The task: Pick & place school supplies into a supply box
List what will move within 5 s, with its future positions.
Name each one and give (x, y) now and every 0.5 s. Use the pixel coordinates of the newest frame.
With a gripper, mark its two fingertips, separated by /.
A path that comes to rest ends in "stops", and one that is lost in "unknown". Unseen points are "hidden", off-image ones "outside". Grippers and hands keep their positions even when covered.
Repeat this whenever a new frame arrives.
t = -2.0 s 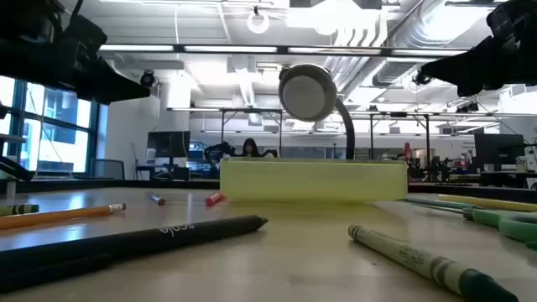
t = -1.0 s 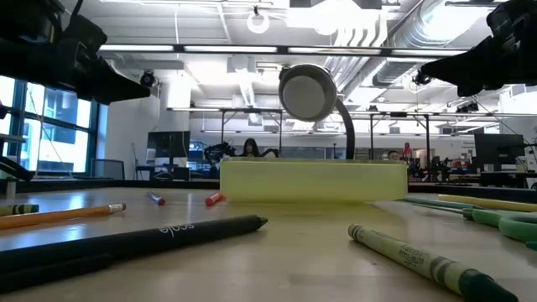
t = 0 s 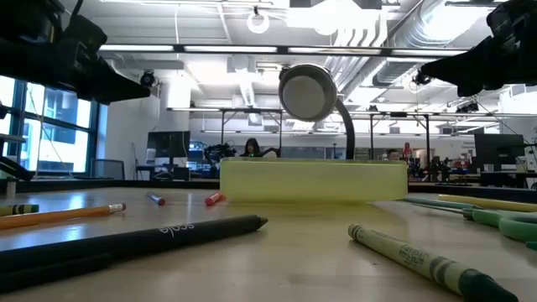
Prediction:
robot's right gripper: (423, 70)/(423, 70) (423, 70)/(423, 70) (423, 70)/(423, 70) (423, 70)/(423, 70) (423, 70)/(423, 70) (423, 70)/(423, 70) (423, 70)/(423, 70) (423, 70)/(423, 70) (426, 49)/(426, 49) (424, 40)/(424, 41) (408, 77)/(412, 80)

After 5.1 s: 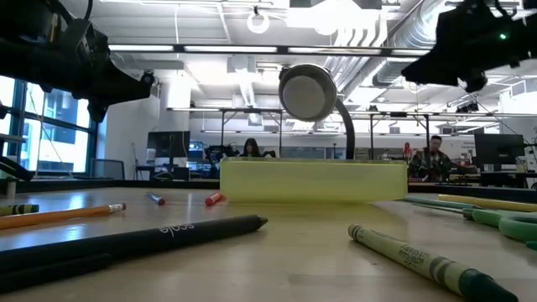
robot's left gripper: (151, 94)/(151, 89) (151, 95)/(150, 90) (148, 103)/(148, 99) (149, 102)/(149, 97) (149, 112)/(150, 107) (160, 74)/(157, 68) (165, 90)/(159, 85) (169, 95)/(160, 91) (181, 136)/(174, 132) (193, 121)/(186, 117) (154, 127)/(144, 124)
robot's right gripper: (400, 74)/(404, 77) (375, 84)/(382, 85) (397, 141)/(404, 143) (404, 146)/(411, 147) (386, 139)/(392, 139) (368, 128)/(375, 129) (367, 129)/(373, 130) (365, 132)/(371, 133) stops

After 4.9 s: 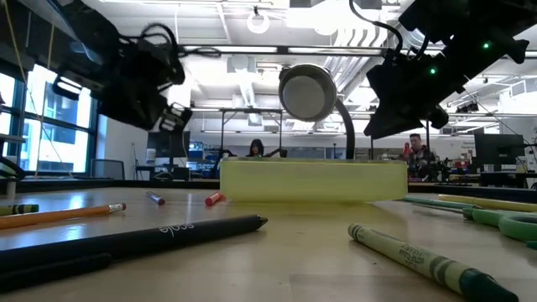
robot's left gripper: (152, 123)/(142, 119) (167, 142)/(159, 139) (172, 146)/(165, 144) (170, 142)/(162, 140) (171, 157)/(163, 156) (179, 148)/(171, 147) (186, 142)/(179, 141) (191, 145)/(184, 143) (178, 149)/(148, 145) (180, 149)/(151, 148) (181, 182)/(152, 183)
robot's right gripper: (365, 134)/(371, 135) (364, 138)/(369, 140) (364, 137)/(370, 139) (364, 136)/(370, 138) (364, 136)/(370, 138) (364, 137)/(369, 139) (364, 143)/(369, 146) stops

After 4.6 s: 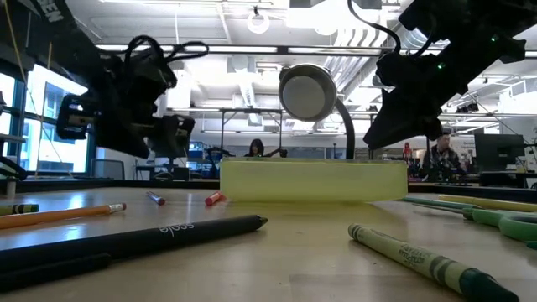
brown pencil with eraser: (156, 198) (156, 198) (156, 198) (156, 198) (156, 198) (159, 198) (165, 198) (171, 197) stops
robot's left gripper: (177, 155)/(148, 153) (180, 187)/(150, 188) (172, 199)/(139, 201) (175, 199)/(143, 199) (177, 197)/(145, 198) (165, 201)/(149, 202) (185, 199)/(185, 199) (193, 199)/(187, 199) (206, 207)/(196, 207) (205, 210)/(192, 211) (198, 210)/(194, 210)

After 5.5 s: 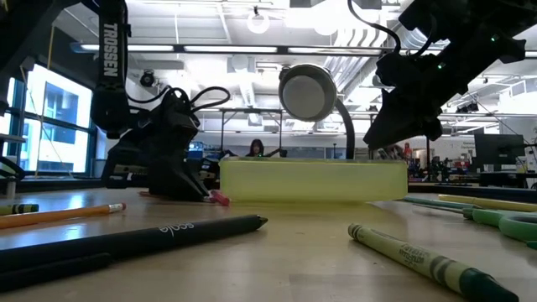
brown pencil with eraser: (175, 197) (175, 197) (169, 197) (165, 197) (161, 197) stops
robot's left gripper: (197, 209)/(194, 209) (195, 206)/(191, 207) (196, 210)/(192, 210) (201, 205)/(197, 205) (183, 162)/(183, 162) (195, 174)/(188, 175) (218, 138)/(216, 139) (204, 113)/(201, 111) (75, 106)/(68, 93) (6, 151)/outside outside
robot's right gripper: (364, 143)/(368, 146) (364, 142)/(368, 146) (364, 143)/(368, 146) (364, 142)/(368, 146) (364, 143)/(368, 146) (364, 143)/(368, 146) (364, 143)/(368, 146) (364, 143)/(368, 146) (365, 144)/(368, 145) (344, 116)/(348, 119) (336, 100)/(339, 102)

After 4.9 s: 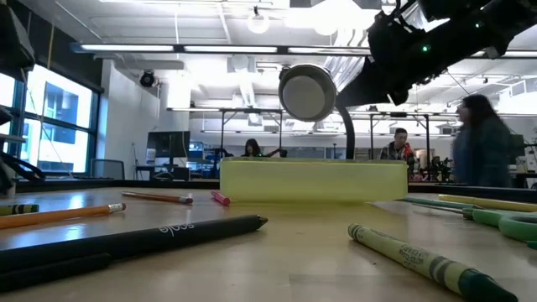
yellow-green crayon: (13, 210) (7, 211) (7, 211) (31, 191) (90, 143) (187, 93) (265, 106) hidden hidden hidden hidden
robot's left gripper: outside outside outside outside (97, 142)/(98, 141) (175, 112)/(176, 111) (276, 115)/(277, 114) (309, 153)/(312, 151) (305, 187)/(308, 187) (312, 172)/(320, 170) (322, 126)/(330, 118)
robot's right gripper: (336, 101)/(339, 103) (335, 100)/(339, 102) (335, 99)/(339, 102) (335, 99)/(339, 102) (332, 93)/(336, 96) (332, 93)/(336, 96) (332, 93)/(335, 97) (335, 99)/(338, 103) (343, 113)/(346, 115) (351, 128)/(354, 129) (408, 174)/(411, 173)

